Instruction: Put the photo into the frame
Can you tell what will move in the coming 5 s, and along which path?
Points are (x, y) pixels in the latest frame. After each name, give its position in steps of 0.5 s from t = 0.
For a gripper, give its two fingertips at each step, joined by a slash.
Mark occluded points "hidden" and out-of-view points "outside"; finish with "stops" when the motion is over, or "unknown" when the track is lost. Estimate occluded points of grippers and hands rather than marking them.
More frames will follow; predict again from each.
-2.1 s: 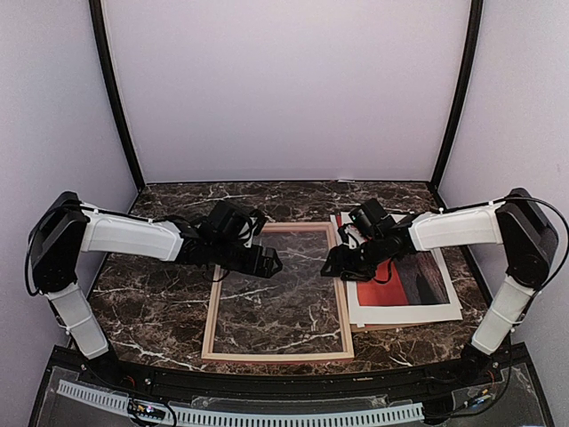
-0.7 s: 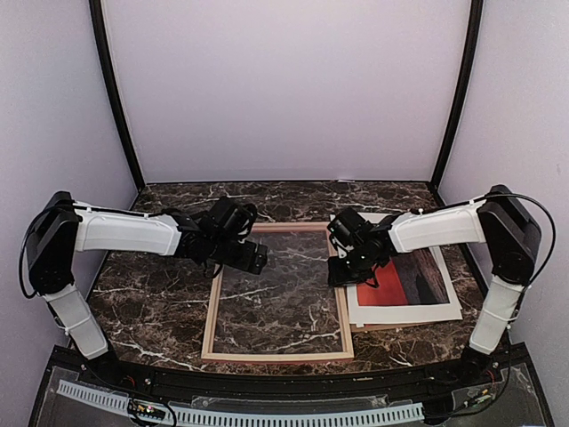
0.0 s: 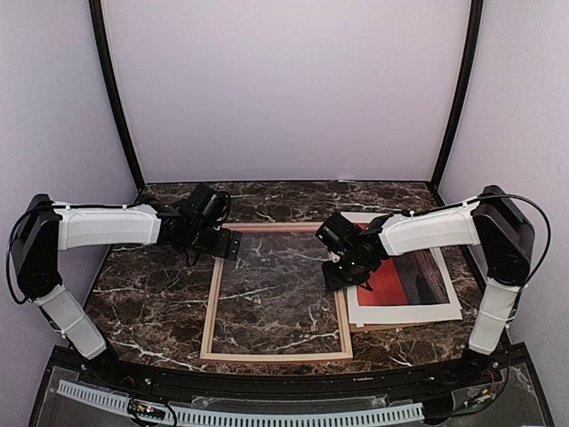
wooden picture frame: (276, 286) (276, 286) (276, 286) (276, 286) (276, 286) (273, 286) (262, 283) (246, 277) (243, 276) (248, 279) (248, 279)
robot's left gripper: (205, 239)/(238, 247) (196, 239)/(229, 246) (196, 239)/(229, 246) (195, 239)/(228, 246) (196, 252)/(225, 259) (200, 263)/(221, 267) (198, 258)/(211, 260) (184, 247)/(194, 247) (194, 252)/(203, 249) (186, 248)/(205, 242) (203, 236)/(224, 234)
robot's right gripper: (327, 285)/(343, 281) (329, 291)/(347, 286) (335, 307)/(352, 300) (335, 310)/(351, 301) (334, 295)/(352, 288) (347, 280)/(365, 276) (370, 268)/(393, 268) (411, 244)/(433, 250) (431, 237)/(449, 247) (428, 237)/(441, 244) (430, 245)/(434, 248)

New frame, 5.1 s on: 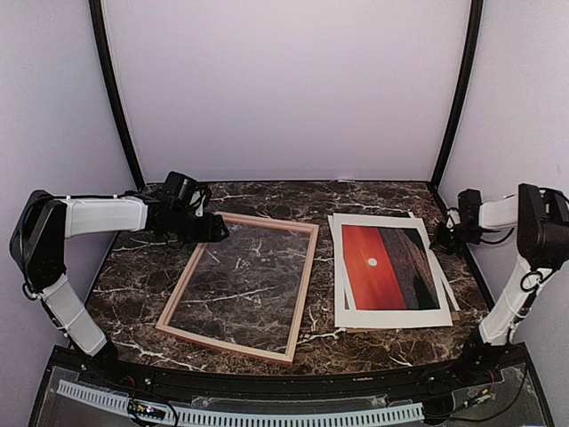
white mat border: (386, 267) (386, 267) (386, 267) (385, 267) (384, 268) (384, 268) (385, 264) (383, 264) (383, 269) (383, 277) (384, 281)
robot's left gripper: (207, 236)/(228, 235) (254, 242)/(275, 244) (308, 259)/(331, 264) (320, 264)/(342, 268) (327, 265)/(351, 269) (330, 266)/(354, 268) (336, 269)/(355, 268) (336, 269)/(351, 269) (336, 272)/(344, 273) stops
robot's right gripper: (430, 246)/(433, 247) (430, 244)/(435, 247) (429, 256)/(439, 261) (428, 257)/(437, 262) (427, 260)/(436, 265) (424, 261)/(434, 266) (423, 264)/(432, 269) (419, 264)/(428, 269) (417, 265)/(426, 270) (421, 258)/(434, 265) (429, 245)/(442, 252)

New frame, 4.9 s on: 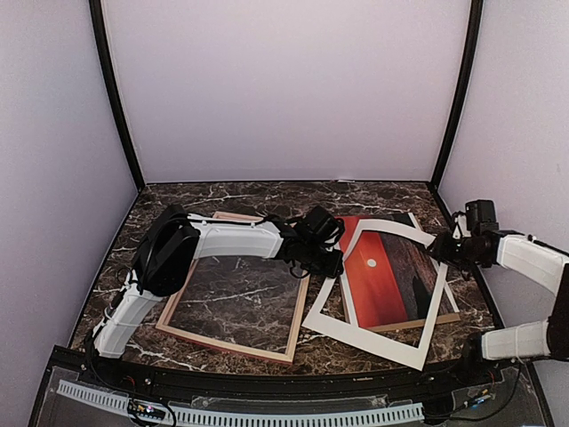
white mat border: (384, 281) (382, 275) (379, 267) (379, 269) (380, 266) (378, 263) (376, 256) (375, 250) (374, 243) (370, 217) (357, 194)
robot's left gripper: (334, 270)/(341, 272) (328, 265)/(336, 266) (325, 259)/(333, 260) (325, 260)/(332, 260) (327, 258)/(333, 257) (325, 257)/(331, 256) (322, 252)/(329, 251) (316, 252)/(327, 250) (300, 233)/(322, 233) (204, 228)/(230, 226) (176, 257)/(202, 253)
robot's right gripper: (427, 250)/(441, 257) (441, 239)/(457, 248) (435, 247)/(450, 256) (429, 249)/(443, 259) (425, 253)/(438, 263) (423, 252)/(431, 259) (422, 247)/(426, 251) (422, 243)/(424, 245) (423, 226)/(425, 227) (419, 195)/(419, 197) (405, 167)/(406, 169)

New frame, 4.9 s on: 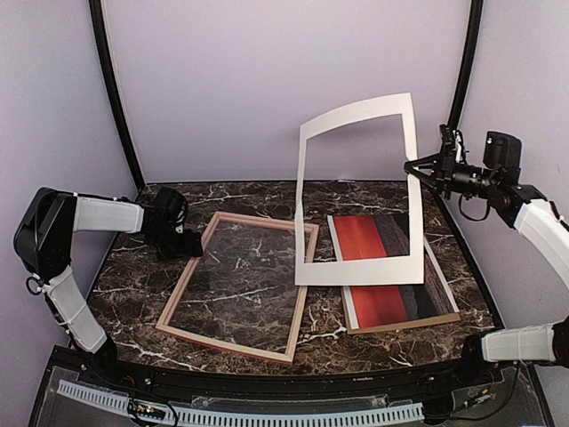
wooden picture frame: (248, 279) (255, 281) (276, 283) stops
white mat border: (359, 194) (344, 193) (330, 199) (298, 216) (278, 258) (278, 276) (276, 279) (277, 280) (284, 281) (280, 282) (277, 283)
robot's left gripper: (176, 257)/(202, 253) (185, 276)/(207, 269) (206, 279)/(228, 272) (169, 250)/(198, 245) (156, 242)/(186, 238) (163, 245)/(193, 241) (169, 246)/(199, 242) (174, 247)/(203, 243) (186, 253)/(216, 251) (197, 257)/(227, 257) (204, 261)/(235, 263)
robot's right gripper: (405, 167)/(406, 169) (386, 161)/(386, 163) (376, 166)/(377, 168) (331, 177)/(332, 179) (322, 236)/(324, 238) (327, 257)/(329, 259) (326, 257)/(328, 259) (330, 260)/(333, 262) (328, 260)/(334, 263) (321, 260)/(329, 265) (315, 261)/(329, 267)

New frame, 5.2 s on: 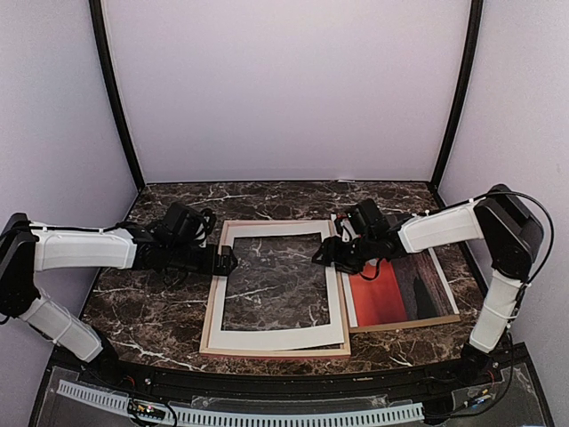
wooden picture frame: (276, 283) (276, 283) (276, 283) (276, 283) (276, 283) (276, 283) (276, 283) (276, 283) (267, 282) (259, 282) (259, 282)
white mat border: (276, 283) (276, 283) (276, 284) (276, 284) (276, 284) (276, 284) (276, 284) (276, 284) (267, 283) (259, 282) (259, 282)
robot's left gripper: (206, 262)/(237, 263) (210, 261)/(241, 264) (215, 261)/(245, 264) (227, 269)/(256, 273) (224, 275)/(253, 279) (216, 264)/(246, 267) (204, 264)/(230, 271) (198, 268)/(221, 274) (189, 267)/(211, 271) (176, 258)/(208, 261) (231, 236)/(260, 240)
robot's right gripper: (314, 260)/(331, 266) (313, 260)/(335, 265) (316, 260)/(337, 263) (309, 288)/(330, 288) (313, 294)/(333, 293) (321, 281)/(344, 280) (331, 292)/(352, 291) (326, 302)/(345, 301) (327, 298)/(349, 297) (397, 249)/(421, 257) (422, 260)/(445, 269)

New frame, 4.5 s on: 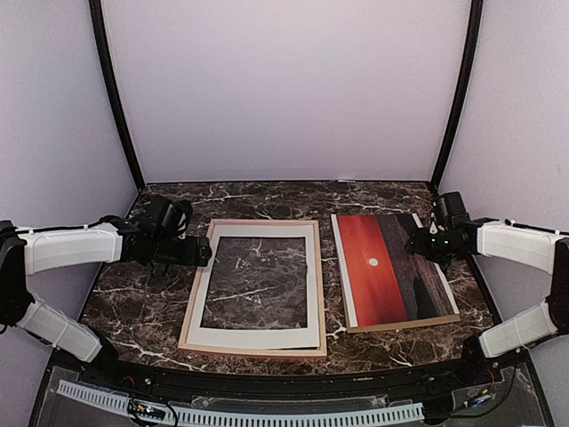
wooden picture frame: (259, 282) (259, 282) (259, 282) (257, 282) (253, 281) (248, 281) stops
white mat border: (259, 282) (259, 282) (259, 282) (257, 282) (253, 281) (247, 280) stops
robot's left gripper: (179, 252)/(211, 254) (242, 239)/(271, 243) (317, 257)/(344, 266) (338, 276)/(362, 285) (325, 270)/(352, 280) (317, 268)/(346, 277) (321, 268)/(347, 273) (323, 269)/(346, 274) (329, 277)/(352, 283) stops
robot's right gripper: (406, 246)/(430, 255) (421, 262)/(444, 271) (420, 264)/(441, 273) (420, 264)/(441, 273) (421, 260)/(443, 270) (409, 265)/(430, 273) (389, 264)/(407, 271) (416, 260)/(439, 270) (426, 267)/(448, 278) (422, 268)/(437, 277) (426, 269)/(439, 276)

